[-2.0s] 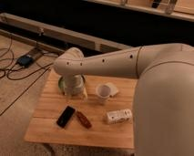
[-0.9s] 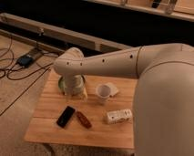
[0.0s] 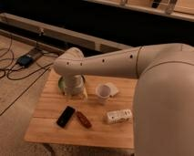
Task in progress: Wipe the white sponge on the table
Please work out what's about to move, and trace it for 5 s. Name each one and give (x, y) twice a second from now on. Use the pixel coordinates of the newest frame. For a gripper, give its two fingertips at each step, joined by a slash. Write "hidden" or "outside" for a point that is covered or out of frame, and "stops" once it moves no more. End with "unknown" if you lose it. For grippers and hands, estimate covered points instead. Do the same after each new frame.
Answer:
white sponge: (111, 90) (111, 90) (111, 90) (111, 90) (111, 90) (111, 90) (111, 90) (112, 89) (113, 90) (115, 92) (117, 93)
robot's right gripper: (68, 102)/(87, 100) (69, 101)/(87, 100) (77, 93)/(94, 92) (86, 83)/(102, 83) (95, 79)/(110, 79) (99, 84)/(113, 86) (101, 89)/(114, 91) (105, 88)/(114, 89) (108, 90)/(110, 91) (109, 92)/(111, 92) (117, 92)/(118, 93)

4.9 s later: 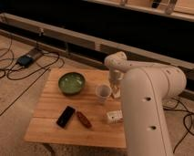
white sponge: (117, 93) hidden hidden hidden hidden (107, 88) (114, 95) hidden hidden hidden hidden
robot's right gripper: (116, 92)/(117, 92) (121, 92)/(122, 92) (122, 90)/(123, 90) (120, 86)/(121, 86) (112, 85)/(113, 85) (105, 89)/(106, 89) (112, 97)/(114, 97) (123, 98)/(124, 98) (128, 95)/(129, 95) (125, 88)/(126, 89) (117, 83)/(118, 83)

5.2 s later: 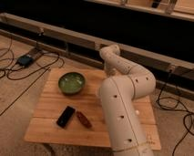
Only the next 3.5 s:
white sponge: hidden (104, 86) (113, 93) hidden hidden hidden (118, 83) (118, 83)
robot's right gripper: (111, 83)/(112, 83) (104, 88)/(105, 88) (112, 95)/(113, 95) (125, 97)/(126, 97) (130, 93)/(131, 93) (124, 86)/(125, 86) (116, 84)/(123, 85) (109, 76)/(126, 79)

